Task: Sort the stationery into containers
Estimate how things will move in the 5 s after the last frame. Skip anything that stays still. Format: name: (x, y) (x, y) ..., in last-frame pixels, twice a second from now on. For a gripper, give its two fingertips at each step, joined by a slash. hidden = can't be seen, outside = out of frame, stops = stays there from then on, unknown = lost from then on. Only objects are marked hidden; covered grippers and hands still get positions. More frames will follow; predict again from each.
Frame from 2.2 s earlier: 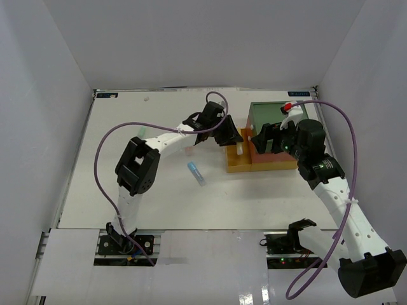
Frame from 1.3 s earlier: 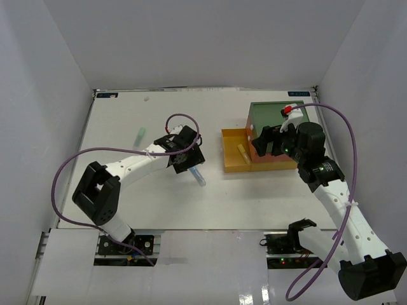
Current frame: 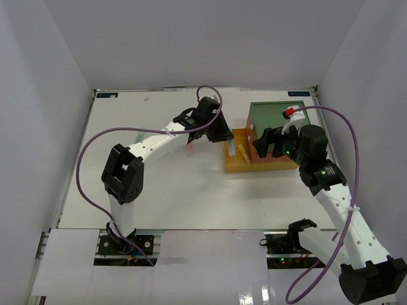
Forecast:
blue highlighter: (230, 143) (243, 147) hidden hidden hidden hidden hidden hidden hidden hidden hidden
orange-pink highlighter: (187, 144) (187, 144) (187, 144) (187, 144) (204, 147) (230, 148) (241, 147) (237, 154) stops
green highlighter: (139, 138) (139, 138) hidden hidden hidden (139, 138) (139, 138) (139, 138) (139, 138) (144, 139) (191, 150)
robot's left gripper: (228, 139)/(232, 137) (224, 141)/(240, 136) (177, 137)/(191, 131) (182, 143)/(190, 140) (197, 146)/(200, 144) (231, 141)/(235, 140) (236, 139)/(247, 135) (190, 141)/(205, 136) (133, 138)/(149, 133) (139, 142)/(144, 140) (188, 151)/(193, 150)

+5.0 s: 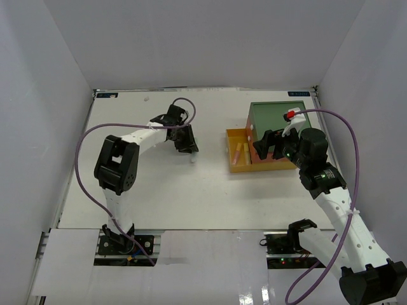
green highlighter: (193, 150) (237, 136) (242, 154) (242, 154) (243, 154) hidden hidden hidden hidden hidden hidden
yellow drawer: (251, 150) (251, 150) (251, 150) (251, 150) (254, 150) (268, 149) stops
robot's left gripper: (192, 151)/(197, 150) (236, 138)/(240, 136) (231, 145)/(243, 141) (210, 140)/(218, 138) (218, 148)/(224, 147) (238, 150)/(243, 149) (241, 147)/(247, 146) (198, 122)/(207, 120) (130, 119)/(152, 115) (100, 155)/(123, 147) (108, 163)/(130, 156)
robot's right gripper: (254, 143)/(273, 137) (254, 143)/(273, 137) (254, 142)/(273, 136) (249, 137)/(268, 132) (243, 133)/(260, 128) (241, 132)/(258, 126) (242, 130)/(259, 125) (266, 114)/(289, 109) (302, 131)/(331, 129) (298, 153)/(325, 151) (295, 157)/(321, 156)

